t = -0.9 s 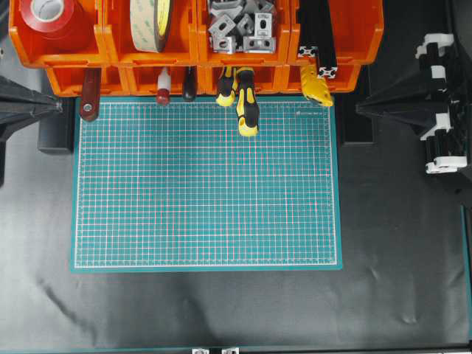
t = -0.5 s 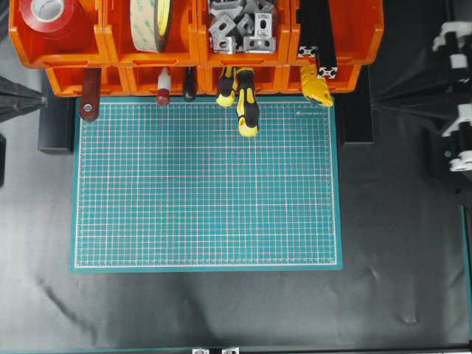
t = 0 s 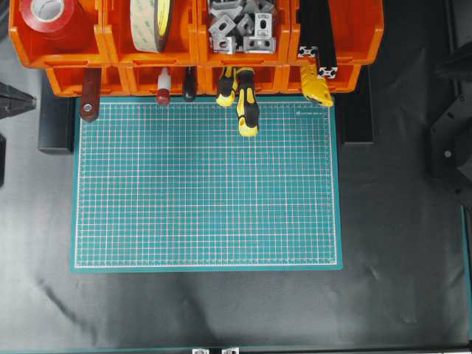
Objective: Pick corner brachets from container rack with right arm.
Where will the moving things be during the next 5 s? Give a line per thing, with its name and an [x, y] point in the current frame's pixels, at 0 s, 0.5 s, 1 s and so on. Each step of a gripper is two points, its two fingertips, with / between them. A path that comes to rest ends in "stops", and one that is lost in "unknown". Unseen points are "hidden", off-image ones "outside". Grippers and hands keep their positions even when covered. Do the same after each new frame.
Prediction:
robot's left gripper: [48, 102]/[47, 108] [40, 105]/[40, 111] [34, 110]/[33, 116] stops
robot's right gripper: [467, 64]/[466, 51] outside outside outside [266, 12]/outside [262, 18]/outside [249, 38]/outside [252, 39]/outside [252, 42]/outside [258, 39]/outside [251, 34]/outside

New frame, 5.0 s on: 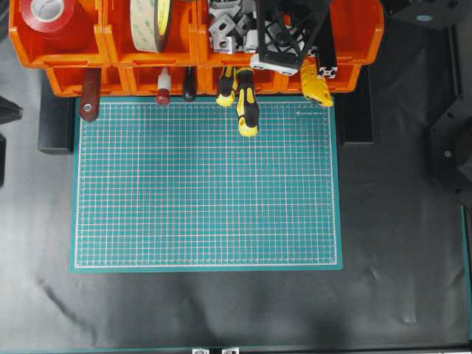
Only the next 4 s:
grey metal corner bracket: hidden [235, 7] hidden hidden [287, 156] [250, 189] hidden hidden hidden
robot's left gripper: [33, 111]/[32, 117] [33, 111]/[32, 117] [31, 111]/[30, 116] [30, 110]/[29, 116] [12, 102]/[11, 108] [7, 102]/[6, 109] stops
robot's right gripper: [252, 36]/outside [245, 2]/outside outside [272, 75]/[273, 14] [294, 201]/[288, 151] [261, 235]/[254, 194] [216, 237]/[209, 201] [213, 235]/[207, 199] [215, 246]/[206, 192]

